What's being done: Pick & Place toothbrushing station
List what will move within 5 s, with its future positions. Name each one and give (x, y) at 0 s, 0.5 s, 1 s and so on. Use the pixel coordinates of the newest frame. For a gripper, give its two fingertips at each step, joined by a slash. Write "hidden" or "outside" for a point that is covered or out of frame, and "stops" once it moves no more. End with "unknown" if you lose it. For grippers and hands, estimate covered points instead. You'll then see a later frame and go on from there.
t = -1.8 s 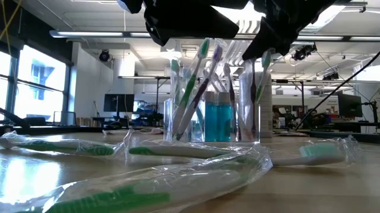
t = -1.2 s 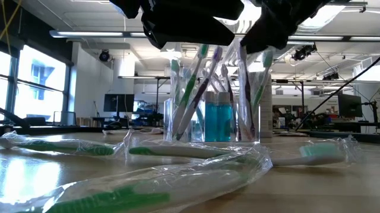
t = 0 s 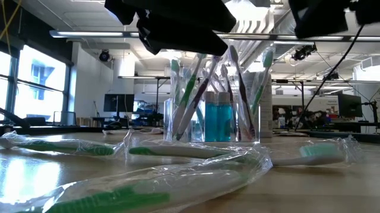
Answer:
wrapped green toothbrush: (236, 153) (236, 153) (236, 153) (234, 155) (225, 123) (218, 84) (214, 75) (210, 77) (206, 78) hidden hidden
robot's left gripper: (226, 52)/(234, 30) (220, 59)/(226, 41) (219, 60)/(225, 42) (219, 61)/(225, 43) (194, 89)/(192, 85) (206, 71)/(206, 72) (199, 88)/(200, 89) (198, 91)/(198, 90) (189, 97)/(189, 97) outside outside
robot's right gripper: (354, 10)/(297, 28) (355, 125)/(304, 130) (331, 140)/(295, 143) (323, 166)/(302, 167) (319, 156)/(317, 156) (278, 86)/(276, 87) (280, 81)/(278, 82) (281, 79)/(277, 82) (297, 16)/(265, 45) outside outside

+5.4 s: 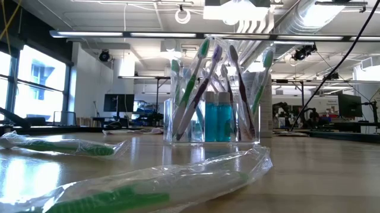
wrapped purple toothbrush: (243, 92) (243, 92) (243, 92) (243, 92) (243, 92) (243, 92) (237, 93) (234, 95) stops
wrapped green toothbrush: hidden hidden hidden hidden hidden (274, 22) (266, 49) (259, 79) (256, 91) stops
robot's left gripper: outside outside outside outside outside outside (197, 21)/outside (189, 33)/(191, 11) (180, 47)/(180, 30) (164, 45)/(165, 24) (120, 47)/(120, 34)
robot's right gripper: outside outside outside outside outside outside (275, 25)/(275, 25) (257, 65)/(257, 66) (250, 77)/(251, 79) (244, 71)/(247, 78) (244, 51)/(247, 63)

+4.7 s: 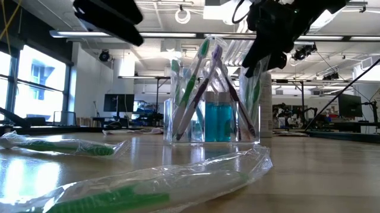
wrapped purple toothbrush: (133, 131) (133, 131) (133, 131) (133, 131) (130, 131) (124, 131) (126, 122) (133, 57) (138, 20) (163, 14) (180, 51)
robot's left gripper: (147, 42)/(147, 20) (110, 53)/(114, 45) (112, 79)/(120, 80) (123, 102)/(133, 101) (126, 131)/(136, 131) (118, 139)/(123, 140) (116, 125)/(116, 125) (133, 57)/(133, 57) (137, 20)/(137, 19) (161, 14)/(161, 13) (182, 51)/(182, 51)
robot's right gripper: (242, 67)/(246, 76) (247, 32)/(249, 47) outside/(258, 22) outside/(254, 13) outside/(251, 16) outside/(251, 17) outside/(262, 10) outside/(273, 4) outside outside outside

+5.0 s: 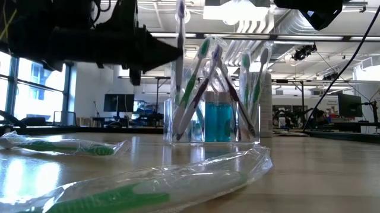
wrapped purple toothbrush: (180, 51) (180, 83) stops
wrapped green toothbrush: (58, 146) (58, 146) (58, 146) (58, 146) (58, 146) (58, 146) (58, 146) (58, 146) (58, 146) (74, 137) hidden
robot's left gripper: (182, 51)/(182, 51) (180, 88)/(181, 88) (179, 100)/(180, 99) (179, 100)/(182, 93) (176, 97)/(180, 90) (162, 83)/(163, 78) (78, 86)/(53, 79) (41, 123)/(11, 124) (30, 156)/outside (25, 145)/(23, 145) outside
robot's right gripper: outside outside outside outside outside outside/(279, 1) outside/(279, 7) outside/(279, 9) outside/(279, 10) (281, 33)/(267, 60) outside/(248, 16)

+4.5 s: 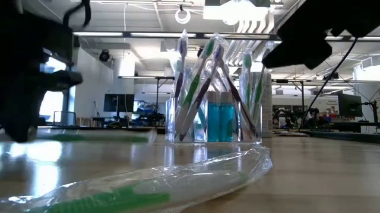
wrapped green toothbrush: (74, 137) hidden hidden hidden (273, 11) (280, 10) (288, 9) (310, 3) (332, 14) (309, 28) (261, 35)
robot's left gripper: (25, 145)/(23, 145) outside outside outside (214, 12)/(214, 12) (217, 11)/(217, 11) outside/(215, 14) outside (120, 18)/(112, 22) (93, 105)/(74, 111) (103, 97)/(84, 98)
robot's right gripper: (281, 33)/(267, 60) outside/(248, 16) outside/(231, 2) outside/(229, 17) outside/(227, 28) (233, 14)/(231, 21) (233, 20)/(232, 21) outside outside (290, 41)/(290, 42) (248, 24)/(248, 24)

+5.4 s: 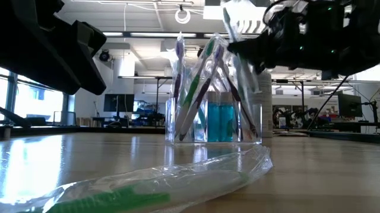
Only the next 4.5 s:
wrapped purple toothbrush: (236, 95) (233, 95) (242, 95) (246, 95) stops
wrapped green toothbrush: (251, 92) (242, 93) (250, 93) (254, 93) stops
wrapped purple toothbrush: (178, 85) (177, 86) (183, 88) stops
wrapped green toothbrush: (239, 57) (226, 80) (240, 85) (248, 88) stops
clear acrylic toothbrush holder: (214, 122) (213, 122) (221, 122) (226, 122) stops
robot's left gripper: (103, 91)/(81, 90) (102, 90)/(78, 89) (99, 92)/(73, 91) (101, 90)/(74, 90) (101, 89)/(74, 90) (81, 45)/(36, 4) (157, 43)/(154, 14) (159, 86)/(161, 69) (146, 87)/(144, 50) (123, 155)/(110, 152)
robot's right gripper: (230, 42)/(229, 42) (211, 69)/(211, 70) (228, 82)/(228, 83) (238, 85)/(237, 88) (241, 64)/(238, 72) (257, 27)/(250, 38) outside/(273, 3) outside outside outside

